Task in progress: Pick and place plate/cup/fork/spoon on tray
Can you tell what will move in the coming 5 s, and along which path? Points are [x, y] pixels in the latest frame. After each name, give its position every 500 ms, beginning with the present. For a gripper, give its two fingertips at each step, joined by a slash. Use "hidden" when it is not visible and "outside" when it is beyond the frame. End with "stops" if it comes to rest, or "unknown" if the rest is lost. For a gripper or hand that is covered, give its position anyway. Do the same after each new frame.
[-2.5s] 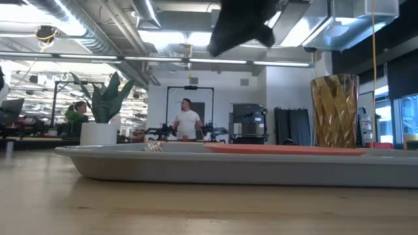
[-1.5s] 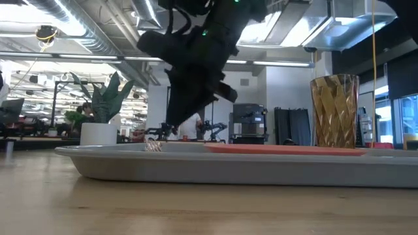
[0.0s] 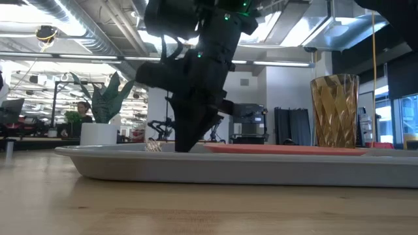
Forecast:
silver fork: [155, 148] [154, 147] [152, 147] [156, 146] [161, 145] [167, 146] [168, 146] [167, 145] stops
salmon pink plate: [285, 149] [282, 149] [278, 149] stops
robot's right gripper: [179, 151]/[184, 151] [179, 161]/[184, 161] [176, 159]/[177, 159] [168, 156]/[168, 156] [168, 153]/[168, 153] [181, 154]/[181, 154] [172, 152]/[174, 153] [171, 152]/[175, 153] [170, 151]/[172, 152] [167, 152]/[171, 154] [164, 151]/[168, 152]

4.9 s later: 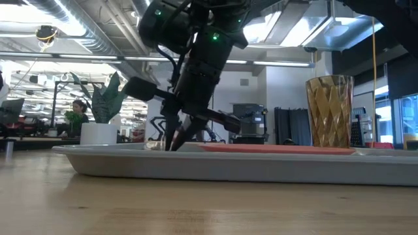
silver fork: [164, 147] [164, 147] [164, 147] [164, 147] [164, 147] [164, 147] [164, 147] [164, 147] [165, 147] [168, 147] [174, 146]
robot's right gripper: [167, 152]/[171, 153] [161, 152]/[165, 153] [164, 150]/[168, 151] [155, 115]/[159, 116] [156, 120]/[156, 120] [151, 134]/[152, 134] [151, 133]/[151, 133] [152, 135]/[152, 135] [153, 140]/[153, 140] [157, 144]/[157, 144] [163, 147]/[164, 147]

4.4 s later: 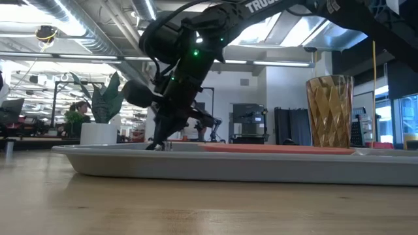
silver fork: [167, 147] [173, 147] [178, 146] stops
robot's right gripper: [155, 143]/[155, 143] [166, 148]/[166, 148] [161, 142]/[161, 142] [161, 138]/[162, 138] [160, 145]/[160, 145] [166, 147]/[166, 147] [160, 144]/[160, 144] [156, 117]/[156, 117] [221, 51]/[222, 51] outside [259, 33]/[259, 33]

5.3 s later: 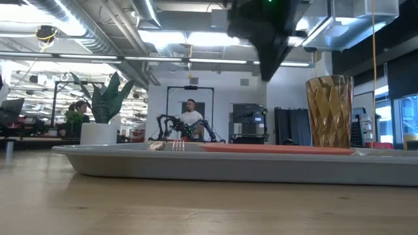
robot's right gripper: [266, 80]/[266, 80] [266, 130]/[266, 130] [261, 146]/[261, 146] [261, 148]/[261, 148] [260, 148]/[260, 148] [259, 148]/[260, 148] [261, 154]/[261, 154] [258, 157]/[258, 157] [253, 153]/[253, 153] [265, 114]/[265, 114] [285, 40]/[286, 40]

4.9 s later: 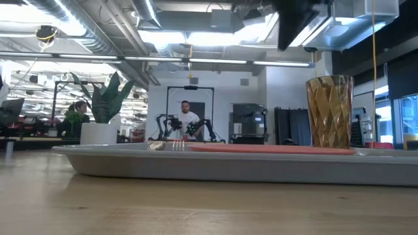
robot's left gripper: outside outside outside outside outside outside [73, 12]/[68, 8] [84, 54]/[80, 52] [96, 48]/[93, 46] [93, 34]/[89, 33] [93, 44]/[89, 43]
robot's right gripper: [280, 53]/[280, 52] [304, 16]/[304, 16] outside outside outside [390, 3]/[389, 3] [395, 27]/[394, 28] [397, 32]/[396, 32] [404, 31]/[403, 31] stops

